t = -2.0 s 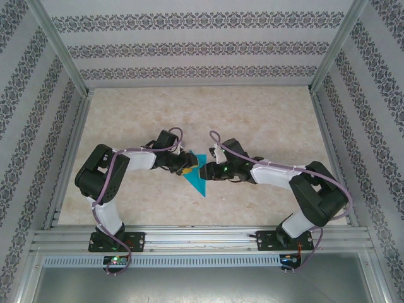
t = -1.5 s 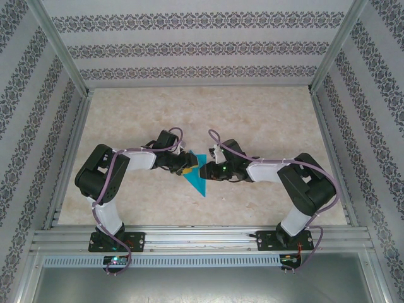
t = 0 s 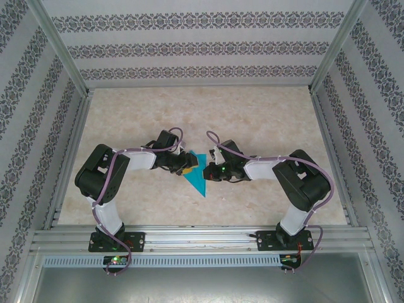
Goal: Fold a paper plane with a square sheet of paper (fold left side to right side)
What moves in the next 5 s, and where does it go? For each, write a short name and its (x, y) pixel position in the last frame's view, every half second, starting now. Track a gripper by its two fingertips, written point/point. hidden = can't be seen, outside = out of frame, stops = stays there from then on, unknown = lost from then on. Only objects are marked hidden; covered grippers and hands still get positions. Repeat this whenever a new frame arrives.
robot's right gripper: (203, 176)/(203, 176) (203, 177)/(203, 177) (203, 176)/(204, 176) (203, 177)/(203, 177) (204, 177)/(204, 177) (204, 177)/(204, 177) (202, 173)/(206, 174) (203, 175)/(203, 175) (200, 186)/(200, 186) (201, 191)/(201, 191) (201, 193)/(201, 193)

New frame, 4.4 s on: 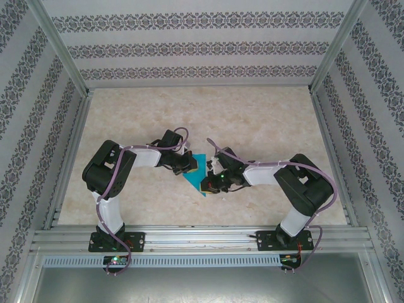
robot's right gripper: (200, 191)/(200, 191) (201, 193)/(201, 193) (201, 193)/(201, 193) (201, 193)/(201, 193) (201, 195)/(201, 195) (204, 198)/(204, 198) (200, 182)/(200, 182) (202, 184)/(202, 184) stops

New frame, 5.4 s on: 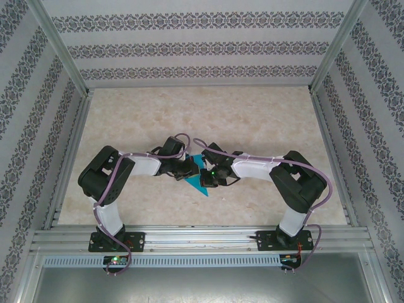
robot's left gripper: (199, 173)/(199, 173) (194, 168)/(194, 168) (190, 157)/(190, 157) (186, 151)/(186, 151) (183, 144)/(183, 144) (197, 163)/(197, 163) stops
robot's right gripper: (204, 185)/(204, 185) (204, 186)/(204, 186) (204, 185)/(204, 185) (204, 185)/(204, 185) (204, 185)/(204, 185) (204, 185)/(204, 185) (203, 185)/(203, 185) (200, 175)/(200, 175) (197, 177)/(197, 177) stops

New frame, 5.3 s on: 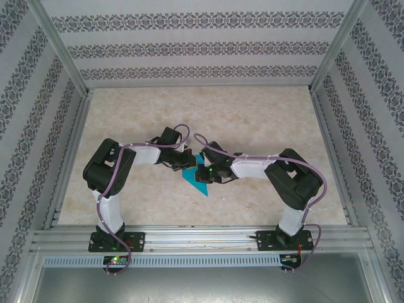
folded blue paper: (194, 171) (195, 172) (196, 172) (196, 172) (196, 172) (196, 171) (196, 171) (199, 160) (203, 147) (200, 139) (194, 133)
robot's left gripper: (196, 166)/(196, 166) (196, 166)/(196, 166) (196, 166)/(196, 166) (196, 166)/(196, 166) (196, 166)/(196, 166) (196, 166)/(196, 166) (190, 146)/(196, 144) (170, 150)/(178, 148) (166, 138)/(175, 137) (182, 122)/(185, 122) (192, 125)/(194, 125)
robot's right gripper: (197, 180)/(197, 180) (200, 183)/(200, 183) (202, 186)/(202, 186) (204, 190)/(204, 190) (207, 194)/(207, 194) (211, 199)/(213, 199) (208, 175)/(218, 175) (199, 171)/(204, 171) (205, 155)/(205, 155) (211, 132)/(211, 132) (206, 133)/(206, 133)

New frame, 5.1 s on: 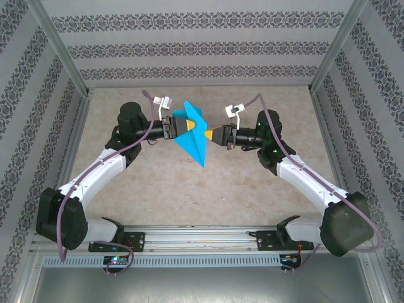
folded blue paper: (193, 131) (195, 129) (197, 129) (197, 129) (199, 129) (204, 131) (214, 148) (213, 160) (213, 162) stops
robot's left gripper: (193, 125)/(195, 125) (193, 123)/(193, 123) (193, 122)/(193, 122) (194, 123)/(194, 123) (193, 123)/(194, 123) (162, 119)/(172, 121) (115, 123)/(134, 122) (110, 126)/(130, 123) (118, 126)/(140, 125) (155, 139)/(168, 137) (188, 161)/(198, 157)
robot's right gripper: (205, 134)/(205, 134) (206, 132)/(207, 132) (212, 142)/(218, 141) (201, 139)/(204, 139) (205, 135)/(205, 135) (210, 137)/(210, 137) (217, 151)/(217, 151) (212, 164)/(213, 163) (204, 171)/(217, 164) (220, 158)/(243, 158) (243, 154)/(260, 164)

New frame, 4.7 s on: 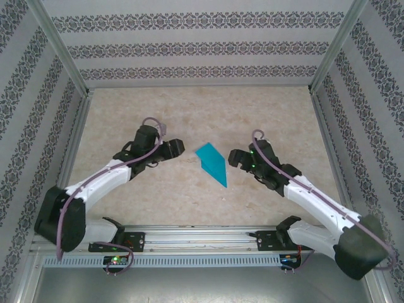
folded blue paper: (213, 163) (213, 163) (213, 163) (213, 166) (212, 169) (210, 173) stops
robot's left gripper: (172, 149)/(183, 146) (196, 159)/(203, 155) (203, 154)/(204, 153) (203, 152)/(203, 152) (203, 156)/(203, 156) (201, 160)/(201, 160) (191, 162)/(199, 163) (175, 158)/(187, 163) (195, 174)/(205, 185) (205, 183)/(215, 194) (206, 186)/(214, 193)
robot's right gripper: (233, 156)/(253, 162) (246, 153)/(261, 164) (247, 156)/(261, 166) (232, 161)/(244, 166) (216, 164)/(222, 165) (215, 157)/(218, 158) (215, 158)/(215, 158) (218, 158)/(218, 158) stops

